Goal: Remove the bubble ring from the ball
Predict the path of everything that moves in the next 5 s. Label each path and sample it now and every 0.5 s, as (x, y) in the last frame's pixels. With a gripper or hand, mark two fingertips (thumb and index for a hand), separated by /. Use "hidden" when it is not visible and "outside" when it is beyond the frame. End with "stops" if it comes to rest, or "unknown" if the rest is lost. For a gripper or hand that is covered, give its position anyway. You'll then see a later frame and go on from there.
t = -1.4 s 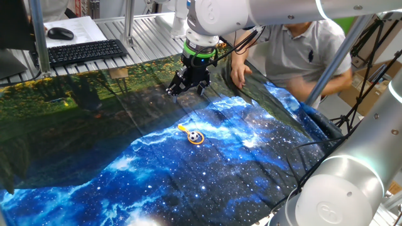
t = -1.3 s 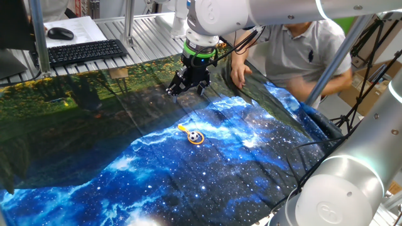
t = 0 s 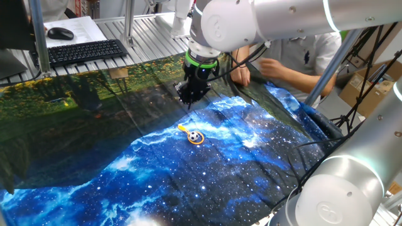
hand on the right: (261, 60)/(259, 62) (232, 68)/(229, 73) (215, 110)/(215, 119) (195, 131)/(192, 141) (193, 131)/(190, 138) (191, 132)/(188, 136) (196, 124)/(193, 128) (224, 86)/(220, 91) (236, 72)/(232, 78) (239, 75)/(234, 80) (240, 76)/(235, 81)
gripper: (185, 108)/(188, 108) (184, 107)/(184, 107) (186, 107)/(188, 106) (182, 112)/(190, 107) (182, 119)/(190, 114) (183, 121)/(191, 117) (182, 122)/(191, 119) (178, 119)/(187, 116) (182, 121)/(191, 118) (182, 125)/(191, 122) (183, 126)/(191, 123)

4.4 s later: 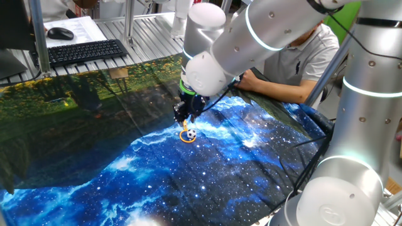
orange bubble ring: (187, 132) (187, 132) (187, 132) (187, 132) (187, 132) (187, 132) (188, 132) (190, 131) (184, 134) (178, 137) (177, 138)
hand on the right: (239, 75)/(234, 80) (240, 76)/(235, 81) (240, 75)/(235, 80) (239, 73)/(233, 78) (237, 71)/(232, 76) (237, 71)/(232, 76) (237, 72)/(232, 76) (237, 72)/(232, 76) (237, 69)/(231, 74) (236, 66)/(231, 72) (221, 88)/(218, 94)
gripper: (182, 125)/(191, 122) (183, 126)/(191, 123) (185, 124)/(189, 123) (185, 124)/(190, 123) (184, 125)/(189, 124) (184, 126)/(189, 125) (184, 126)/(188, 125) (186, 124)/(188, 123) (183, 122)/(185, 121) (176, 123)/(179, 123) (169, 125)/(178, 124)

